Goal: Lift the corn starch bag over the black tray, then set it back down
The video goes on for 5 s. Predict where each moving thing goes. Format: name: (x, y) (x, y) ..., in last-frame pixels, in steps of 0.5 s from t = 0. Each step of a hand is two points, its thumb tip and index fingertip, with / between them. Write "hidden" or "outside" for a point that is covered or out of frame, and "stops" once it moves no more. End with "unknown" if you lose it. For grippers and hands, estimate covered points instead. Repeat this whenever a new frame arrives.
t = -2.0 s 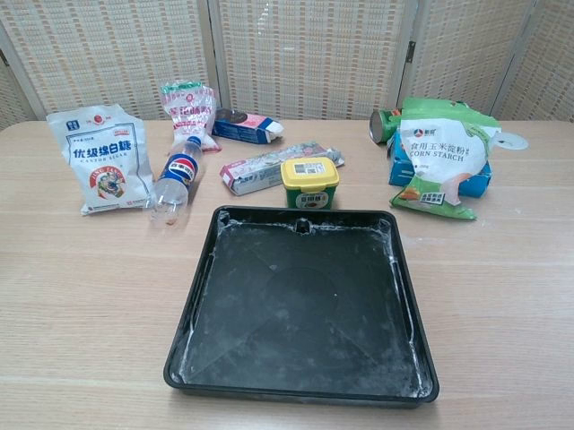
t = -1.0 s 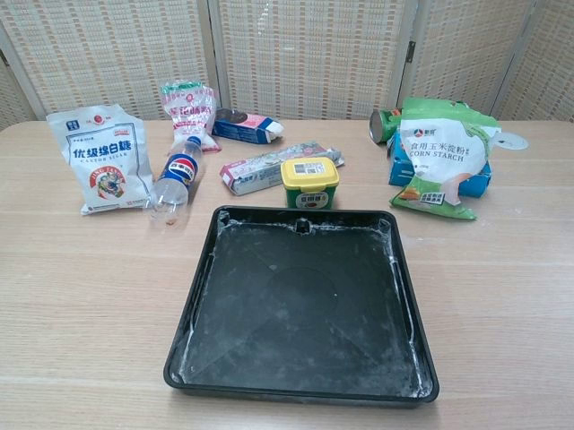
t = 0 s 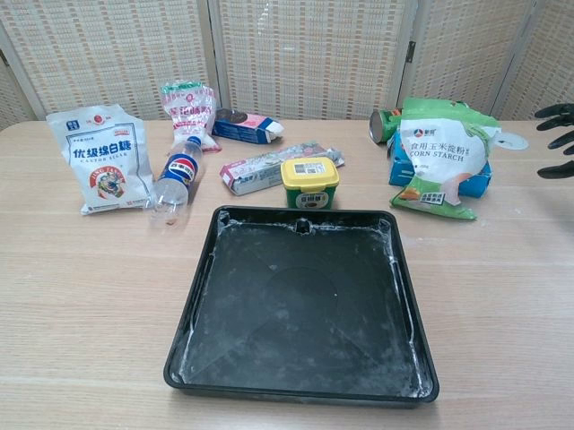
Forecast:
green and white corn starch bag: (442, 159) (442, 159) (435, 163) (436, 171) (434, 187) (433, 202) (432, 202) (432, 202) (424, 202) (419, 218) (424, 228)
five-fingered robot hand: (539, 173)/(536, 115) (490, 165)/(491, 113) (456, 159)/(464, 119) (452, 159)/(461, 128) (463, 165)/(455, 137) (489, 182)/(461, 134) (524, 202)/(491, 116) (490, 232)/(448, 159) (437, 243)/(425, 175) (438, 249)/(429, 196) (450, 252)/(434, 200)

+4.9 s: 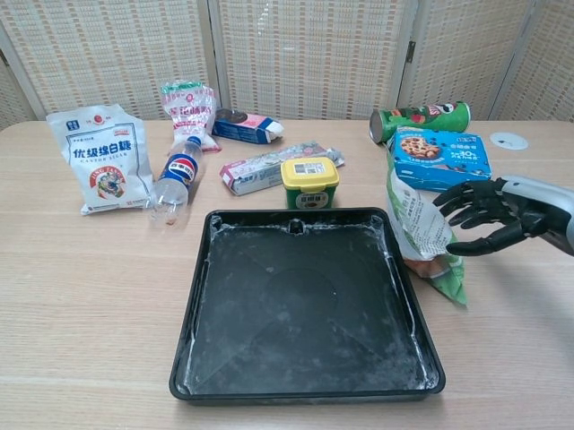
green and white corn starch bag: (424, 228) (424, 228) (424, 229) (441, 225) (435, 180) (366, 171) (351, 187) (352, 199) (358, 200) stops
five-fingered robot hand: (448, 248)/(434, 202) (457, 265)/(433, 189) (442, 274)/(426, 210) (453, 256)/(440, 202) (459, 211)/(425, 149) (415, 182)/(361, 134) (402, 179)/(350, 143) (404, 185)/(350, 154) (408, 188)/(358, 158) (408, 187)/(363, 155) (400, 187)/(361, 157)

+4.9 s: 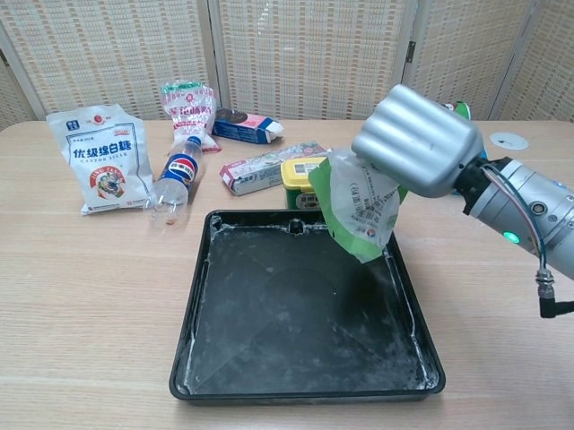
green and white corn starch bag: (361, 199) (363, 198) (364, 184) (364, 189) (366, 195) (370, 197) (366, 195) (363, 199) (368, 193) (422, 169) (444, 188)
five-fingered robot hand: (399, 186)/(360, 157) (402, 191)/(366, 159) (402, 176)/(367, 143) (400, 186)/(368, 150) (399, 199)/(371, 158) (402, 202)/(375, 160) (400, 190)/(369, 153) (396, 193)/(364, 157) (398, 199)/(373, 156) (435, 198)/(430, 145) (450, 220)/(455, 168)

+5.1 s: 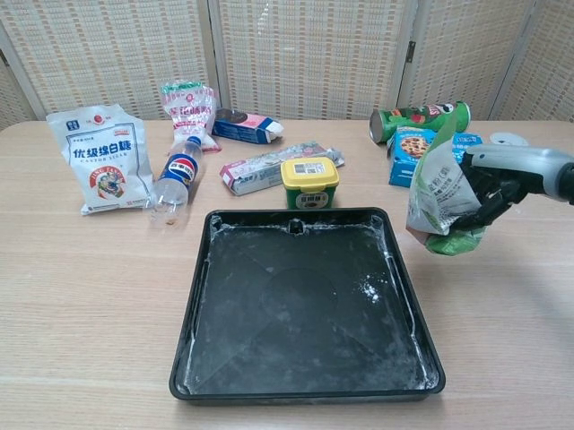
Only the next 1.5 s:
green and white corn starch bag: (446, 194) (449, 225) (435, 240) (437, 246)
five-fingered robot hand: (452, 226)/(457, 175) (462, 251)/(454, 198) (466, 255)/(434, 198) (499, 230)/(457, 176)

